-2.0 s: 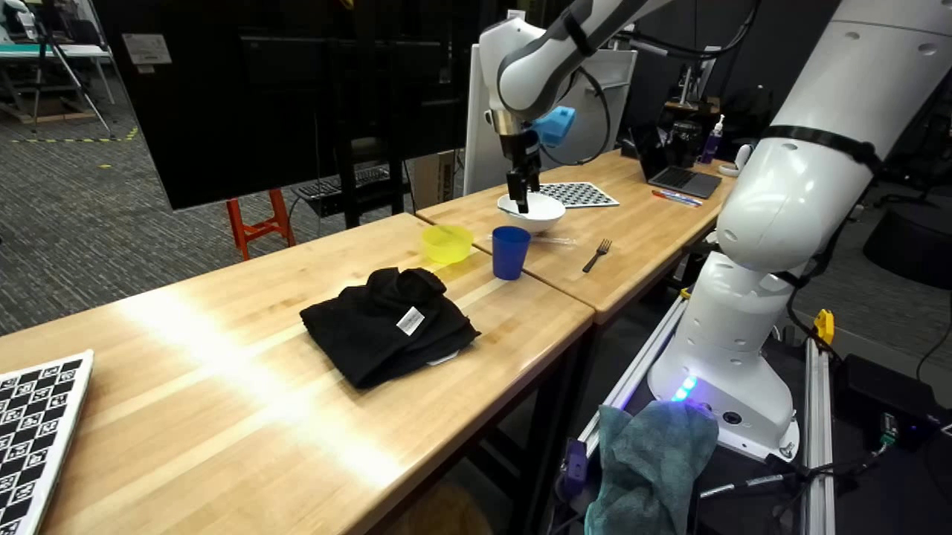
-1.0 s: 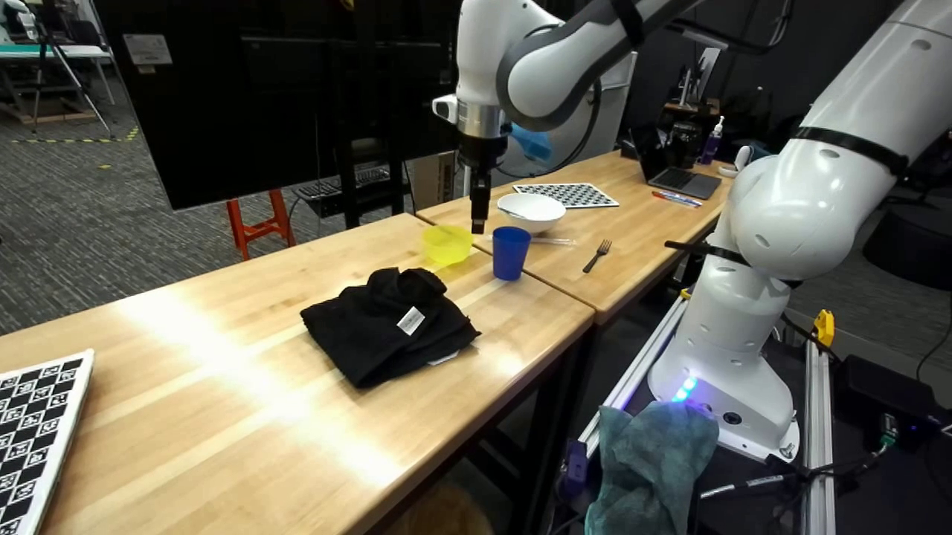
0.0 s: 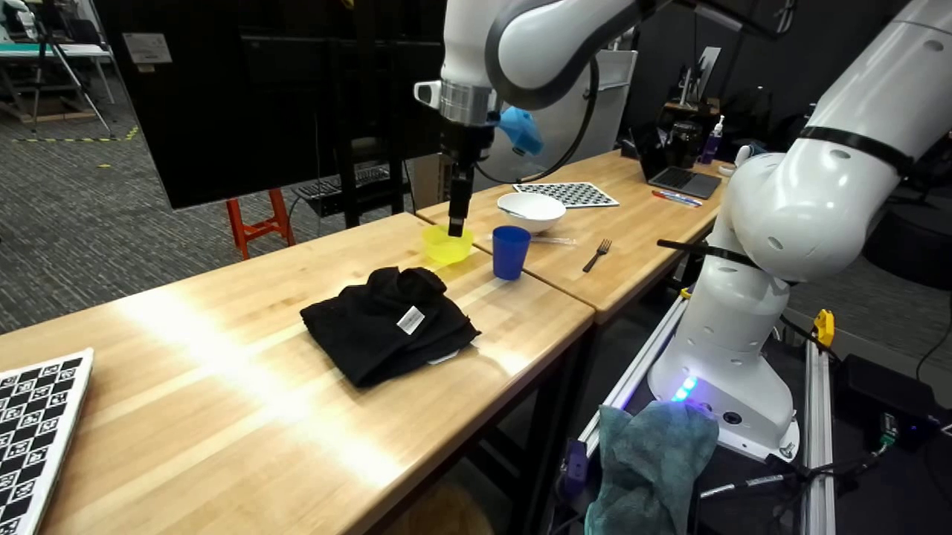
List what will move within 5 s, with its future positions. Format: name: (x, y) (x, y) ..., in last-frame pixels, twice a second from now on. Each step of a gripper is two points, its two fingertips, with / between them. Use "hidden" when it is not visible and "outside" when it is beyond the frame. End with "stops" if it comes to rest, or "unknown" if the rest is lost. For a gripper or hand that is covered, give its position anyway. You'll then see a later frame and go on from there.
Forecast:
gripper: (456, 209)/(455, 234) (457, 212)/(455, 237) (452, 227)/(450, 251) (423, 246)/(421, 272) (401, 273)/(399, 300) (388, 295)/(385, 320) (378, 314)/(377, 331) (374, 324)/(374, 325) (374, 329)/(374, 329) (374, 325)/(374, 326) (383, 310)/(383, 311)

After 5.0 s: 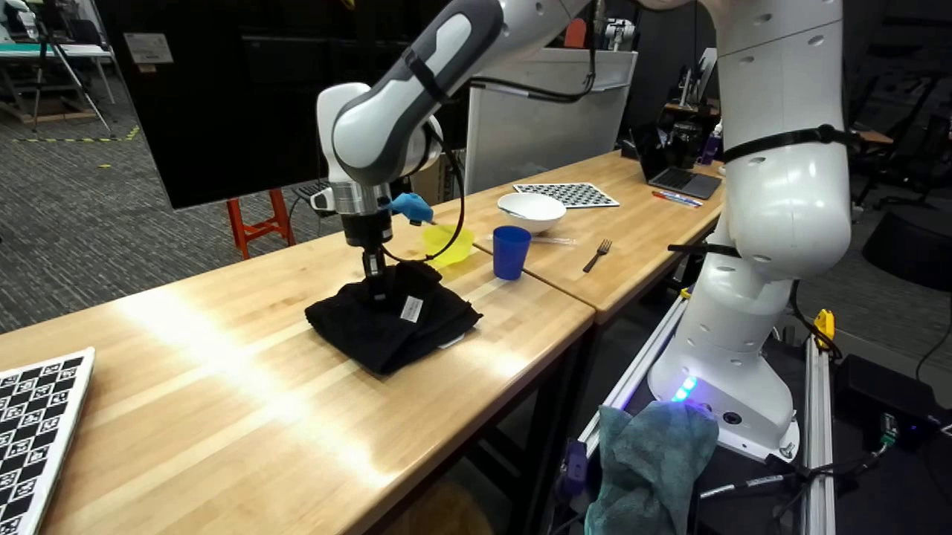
black folded cloth: (393, 315) (408, 298) (424, 285) (444, 277) (466, 271) (482, 267) (493, 265) (495, 265) (479, 275) (452, 295) (420, 312)
yellow bowl: (446, 244) (449, 242) (454, 238) (464, 232) (471, 228) stops
blue cup: (510, 253) (510, 253) (512, 252) (515, 251) (530, 247) (542, 243) (549, 240) stops
gripper: (383, 310)/(383, 311) (398, 294)/(398, 294) (416, 281)/(416, 282) (435, 275)/(435, 275) (456, 270)/(456, 271) (473, 266)/(473, 266) (485, 263)/(485, 264) (486, 263)/(486, 264) (469, 273)/(470, 273) (442, 295)/(442, 295) (411, 311)/(411, 312)

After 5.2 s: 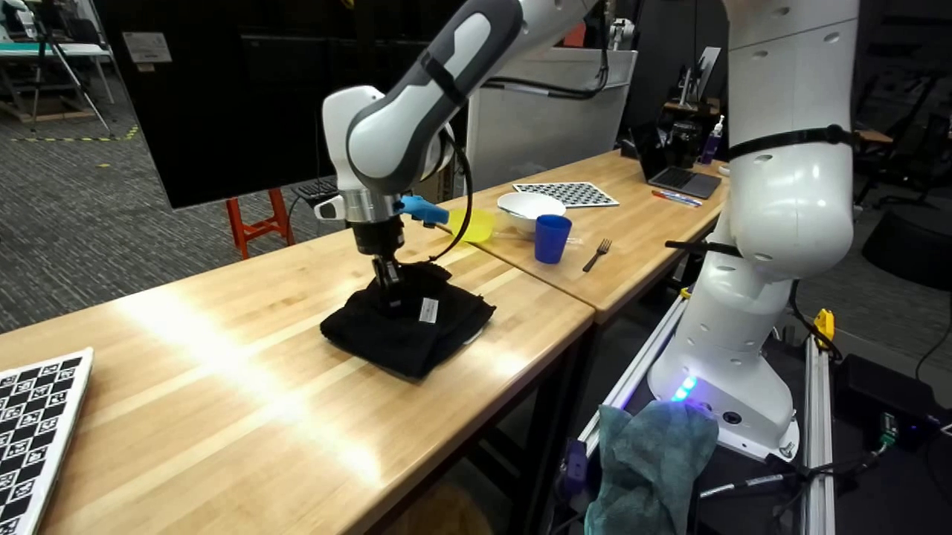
black folded cloth: (408, 318) (377, 333) (342, 349) (310, 365) (277, 382) (253, 389) (241, 382) (235, 371) (232, 356) (235, 340) (247, 323)
gripper: (397, 317)/(397, 317) (368, 329)/(368, 329) (335, 344)/(335, 344) (302, 360)/(302, 360) (269, 378)/(269, 379) (249, 383)/(250, 383) (238, 373)/(238, 374) (231, 363)/(231, 363) (228, 347)/(228, 348) (230, 334)/(230, 334) (241, 318)/(241, 318)

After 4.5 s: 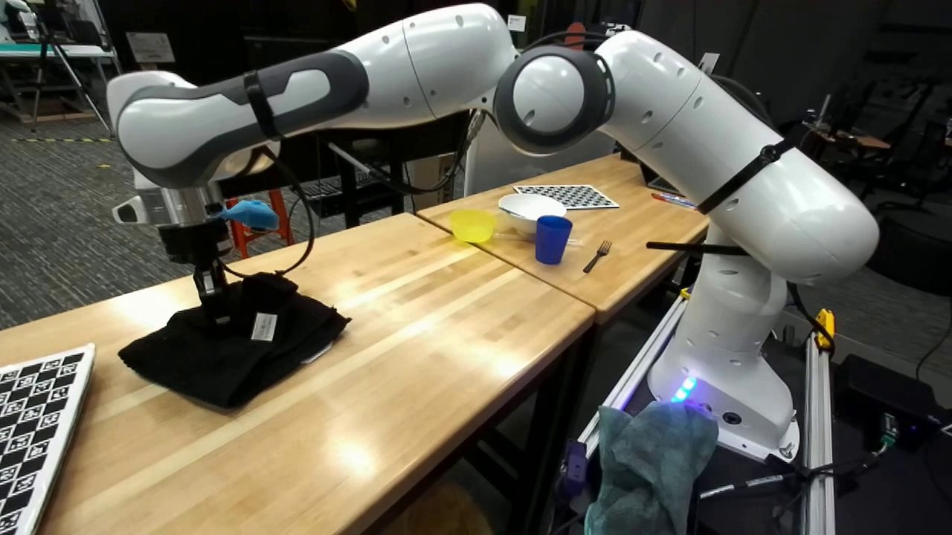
black folded cloth: (235, 339) (248, 322) (266, 303) (286, 287) (314, 274) (356, 264) (404, 259) (448, 257) (478, 255) (495, 252) (512, 249)
blue cup: (552, 239) (552, 239) (552, 239) (552, 239) (552, 239) (552, 239) (552, 239) (552, 239) (554, 239) (563, 238) (573, 236)
clear plastic utensil: (561, 241) (561, 241) (561, 241) (561, 241) (561, 241) (561, 241) (562, 241) (564, 241) (571, 241) (581, 242) (591, 242)
gripper: (230, 333)/(230, 333) (242, 317)/(242, 317) (260, 298)/(260, 299) (280, 282)/(280, 283) (307, 270)/(307, 270) (348, 261)/(348, 262) (400, 257)/(400, 257) (442, 256)/(442, 256) (473, 254)/(473, 254) (492, 252)/(492, 252) (504, 249)/(504, 249)

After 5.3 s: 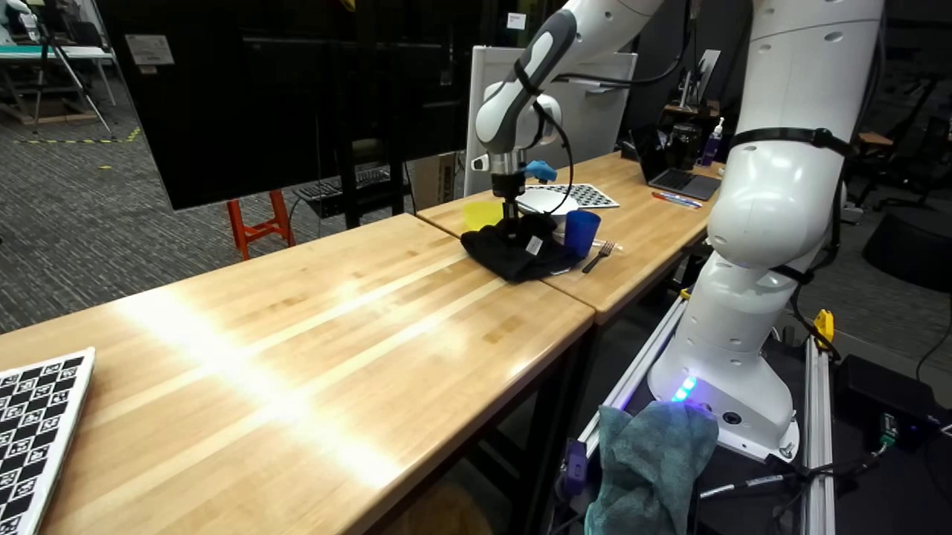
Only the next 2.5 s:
black folded cloth: (521, 248) (536, 245) (540, 244) stops
blue cup: (580, 233) (592, 232) (597, 230) stops
clear plastic utensil: (598, 242) (612, 242) (617, 242) stops
gripper: (512, 247)/(513, 247) (526, 245)/(526, 245) (531, 244)/(531, 244) (534, 241)/(535, 245) (540, 224)/(544, 234) (530, 197)/(534, 211)

